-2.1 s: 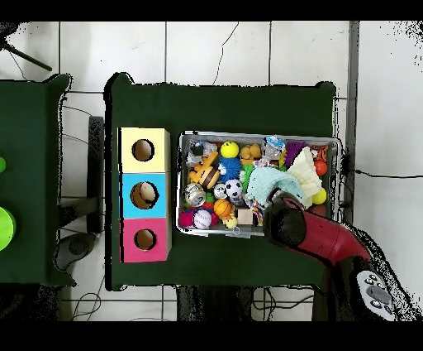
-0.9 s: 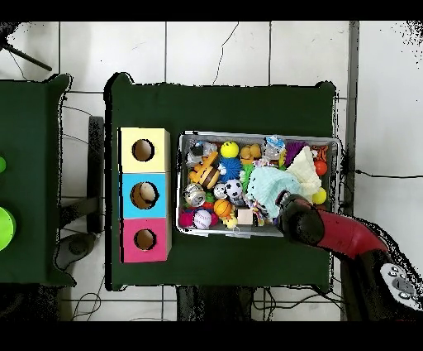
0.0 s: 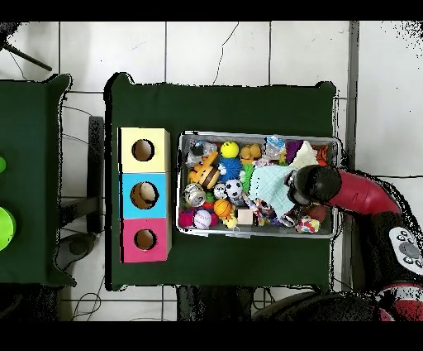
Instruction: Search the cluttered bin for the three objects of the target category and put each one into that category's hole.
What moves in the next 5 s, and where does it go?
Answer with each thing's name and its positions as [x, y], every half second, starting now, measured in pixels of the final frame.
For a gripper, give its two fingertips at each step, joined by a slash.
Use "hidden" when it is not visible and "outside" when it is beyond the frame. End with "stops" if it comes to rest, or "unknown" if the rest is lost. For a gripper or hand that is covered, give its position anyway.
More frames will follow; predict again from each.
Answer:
mint green cloth: [277, 187] [282, 181] [288, 178] stops
gripper: [299, 184]/[299, 184] [311, 172]/[311, 172] [330, 148]/[330, 148] [327, 132]/[327, 132] [311, 124]/[311, 124] [289, 112]/[289, 112] [274, 110]/[274, 110] [273, 125]/[273, 125] [277, 133]/[277, 133] [288, 127]/[288, 127] [292, 122]/[292, 122]

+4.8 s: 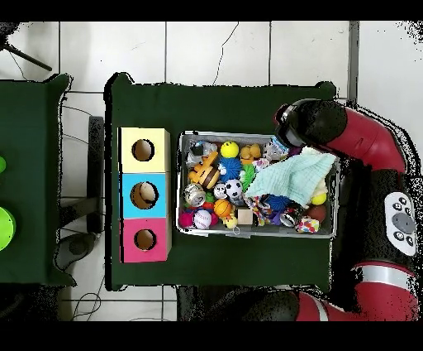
gripper: [292, 122]/[292, 122] [290, 124]/[290, 124] [280, 131]/[280, 131] [275, 135]/[275, 135] [274, 136]/[274, 136] [279, 136]/[279, 136] [285, 135]/[285, 135] [286, 136]/[286, 136] [285, 137]/[285, 137] [284, 139]/[284, 139] [279, 144]/[279, 144]

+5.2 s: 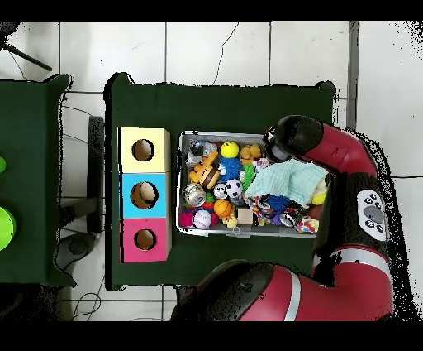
gripper: [279, 145]/[279, 145] [279, 145]/[279, 145] [279, 145]/[279, 145] [279, 144]/[279, 144] [280, 143]/[280, 143] [277, 140]/[284, 145] [279, 141]/[290, 148] [280, 142]/[290, 150] [278, 142]/[288, 149] [281, 140]/[292, 147] [291, 130]/[302, 137]

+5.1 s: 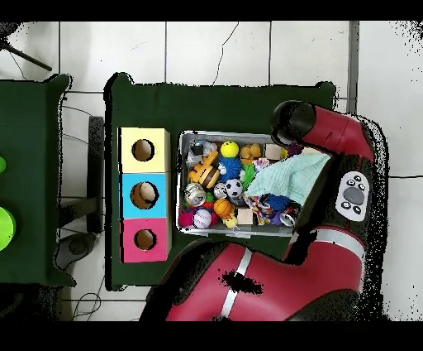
gripper: [292, 122]/[303, 129] [285, 112]/[294, 119] [279, 112]/[288, 120] [279, 113]/[288, 121] [278, 119]/[286, 127] [271, 120]/[278, 130] [265, 118]/[269, 130] [265, 118]/[267, 130] [264, 117]/[266, 129] [265, 116]/[266, 128] [267, 112]/[267, 124]

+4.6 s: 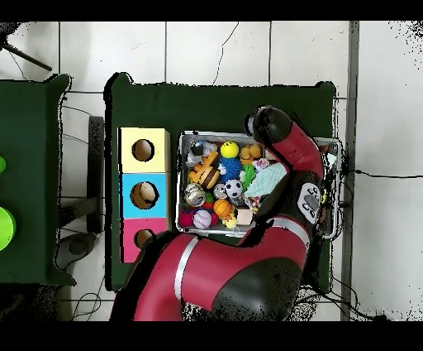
crushed clear plastic bottle: hidden hidden hidden hidden hidden hidden hidden [264, 123] [265, 122] [269, 120] [276, 117]
gripper: [265, 115]/[266, 127] [267, 112]/[268, 124] [265, 114]/[267, 126] [260, 118]/[262, 130] [255, 118]/[253, 131] [253, 119]/[248, 131] [259, 120]/[253, 131] [259, 117]/[251, 126] [259, 117]/[250, 124] [267, 119]/[258, 126] [276, 123]/[268, 130]

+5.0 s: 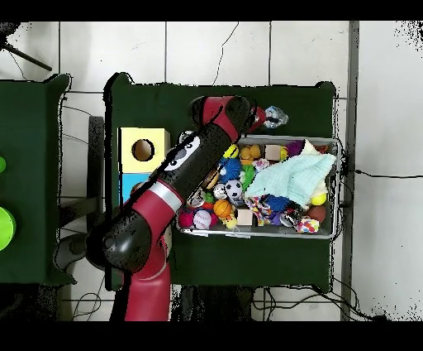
crushed clear plastic bottle: [276, 117] [276, 116] [275, 114] [273, 111] [273, 109] stops
gripper: [276, 123]/[268, 130] [282, 123]/[275, 131] [277, 120]/[270, 127] [274, 117]/[264, 121] [275, 114]/[265, 118] [272, 113]/[264, 118] [269, 115]/[269, 115] [267, 114]/[267, 114] [267, 116]/[267, 116] [288, 127]/[288, 127] [306, 130]/[306, 130]

